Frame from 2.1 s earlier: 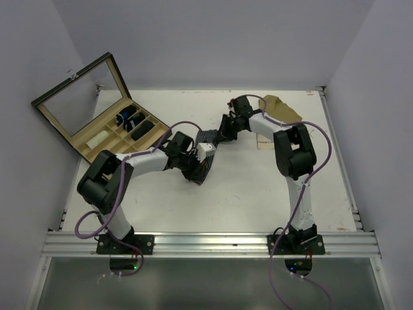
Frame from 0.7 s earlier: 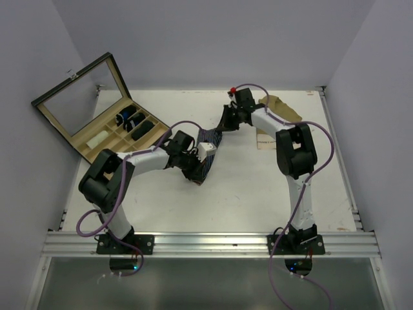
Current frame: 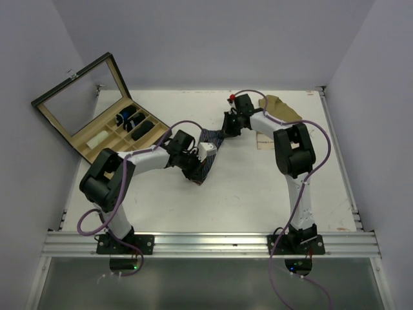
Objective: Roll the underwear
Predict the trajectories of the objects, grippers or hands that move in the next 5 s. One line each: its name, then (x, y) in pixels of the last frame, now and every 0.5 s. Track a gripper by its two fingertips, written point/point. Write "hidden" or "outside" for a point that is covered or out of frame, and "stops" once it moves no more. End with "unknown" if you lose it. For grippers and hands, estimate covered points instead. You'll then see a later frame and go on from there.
robot's left gripper: (202, 180)/(202, 180) (194, 179)/(199, 187) (193, 164)/(195, 167) (201, 168)/(201, 169) (199, 176)/(199, 176) (199, 175)/(201, 178) (204, 164)/(206, 167) (205, 169)/(208, 170) (208, 154)/(210, 160) (204, 181)/(206, 183) (205, 167)/(207, 171)
robot's right gripper: (220, 137)/(220, 137) (220, 137)/(220, 138) (215, 131)/(228, 131) (206, 125)/(211, 126) (201, 144)/(204, 147) (197, 140)/(202, 142) (191, 137)/(197, 142) (192, 148)/(197, 154) (191, 144)/(197, 147) (194, 160)/(200, 164) (191, 148)/(197, 152)

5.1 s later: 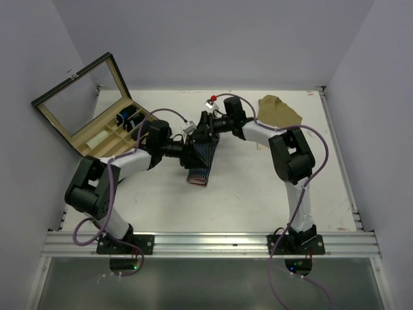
robot's left gripper: (205, 162)/(207, 166) (205, 172)/(207, 175) (209, 159)/(212, 167) (185, 168)/(184, 180) (186, 178)/(184, 189) (189, 179)/(186, 189) (196, 181)/(192, 192) (198, 179)/(195, 190) (199, 181)/(195, 191) (201, 181)/(200, 183) (204, 185)/(204, 185)
robot's right gripper: (189, 140)/(194, 143) (190, 140)/(195, 144) (191, 132)/(196, 135) (191, 165)/(195, 164) (196, 179)/(199, 180) (195, 171)/(197, 171) (198, 178)/(200, 179) (197, 170)/(198, 170) (200, 177)/(201, 178) (200, 177)/(201, 178) (212, 157)/(220, 157)

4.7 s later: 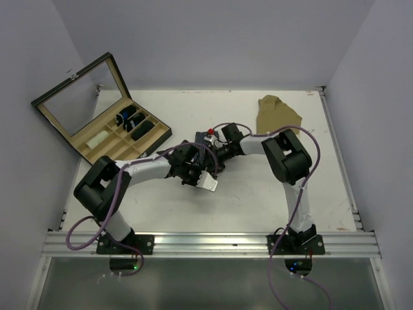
navy striped underwear: (206, 158) (208, 159) (206, 161) (203, 165) (203, 165) (201, 166) (199, 166) (199, 166) (199, 166) (201, 167) (202, 168)
robot's left gripper: (202, 183)/(202, 183) (205, 184)/(205, 184) (206, 185)/(206, 185) (205, 189)/(205, 189) (205, 189)/(205, 189) (200, 186)/(201, 188) (177, 149)/(179, 155) (184, 186)/(182, 196) (193, 183)/(189, 193) (194, 186)/(194, 186) (198, 193)/(198, 193)
robot's right gripper: (200, 175)/(203, 176) (227, 153)/(235, 147) (219, 190)/(221, 176) (213, 194)/(212, 179) (207, 192)/(207, 185) (204, 190)/(204, 188) (200, 189)/(200, 188) (198, 187)/(198, 187) (198, 187)/(198, 187) (198, 186)/(199, 186) (220, 148)/(226, 144)

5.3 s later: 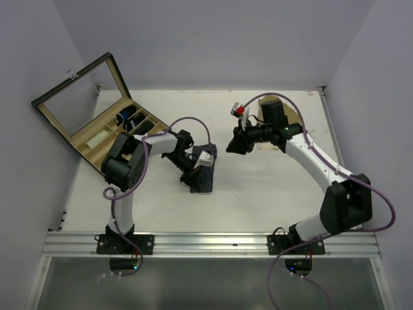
navy striped underwear: (203, 169) (198, 177) (194, 179) (193, 179) (193, 180) (191, 180) (188, 180) (187, 180) (187, 180) (187, 180) (190, 177)
robot's left gripper: (201, 191)/(200, 192) (198, 199)/(198, 199) (197, 201)/(197, 201) (195, 202)/(195, 202) (195, 202)/(195, 202) (193, 202)/(193, 202) (181, 165)/(182, 169) (159, 157)/(161, 165) (186, 191)/(184, 199) (187, 192)/(185, 201) (189, 199)/(189, 199)
robot's right gripper: (226, 150)/(228, 146) (212, 192)/(212, 184) (201, 206)/(200, 196) (199, 206)/(197, 196) (199, 201)/(198, 190) (196, 200)/(196, 200) (193, 200)/(193, 199) (193, 197)/(193, 197) (193, 197)/(193, 197) (193, 197)/(193, 197) (195, 194)/(198, 194)

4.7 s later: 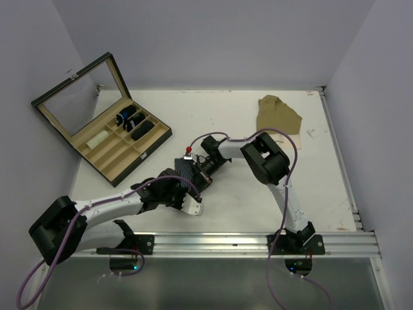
navy striped underwear: (187, 180) (193, 176) (194, 178) (190, 185) (188, 186) (186, 186) (185, 186) (183, 189) (186, 190) (187, 189) (193, 185)
robot's left gripper: (186, 196)/(186, 198) (192, 197)/(192, 198) (193, 196)/(193, 196) (190, 202)/(190, 202) (188, 202)/(188, 202) (187, 202)/(187, 203) (180, 175)/(180, 179) (158, 161)/(160, 171) (178, 191)/(176, 202) (185, 198)/(183, 207) (189, 200)/(189, 201)
robot's right gripper: (193, 197)/(193, 197) (205, 175)/(211, 172) (216, 162)/(219, 155) (199, 203)/(197, 191) (192, 209)/(191, 196) (191, 202)/(191, 201) (188, 203)/(188, 201) (184, 203)/(184, 202) (187, 204)/(188, 204) (188, 203)/(189, 203) (195, 193)/(198, 193)

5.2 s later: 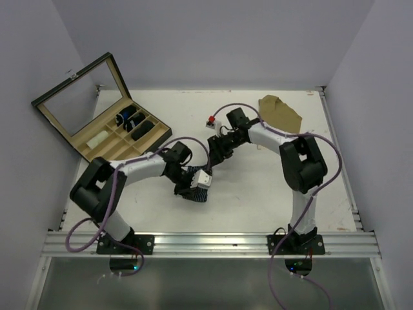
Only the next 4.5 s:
robot's left gripper: (193, 198)/(193, 198) (195, 195)/(195, 196) (194, 197)/(194, 197) (192, 198)/(192, 198) (183, 175)/(184, 179) (172, 163)/(173, 173) (186, 190)/(183, 200) (191, 197)/(191, 199) (197, 195)/(197, 195) (201, 190)/(201, 190)
robot's right gripper: (207, 167)/(212, 164) (216, 168)/(219, 161) (202, 200)/(201, 187) (197, 197)/(197, 196) (194, 193)/(194, 192) (194, 197)/(194, 196) (197, 197)/(197, 197) (197, 197)/(197, 197) (207, 174)/(210, 171) (224, 163)/(226, 156)

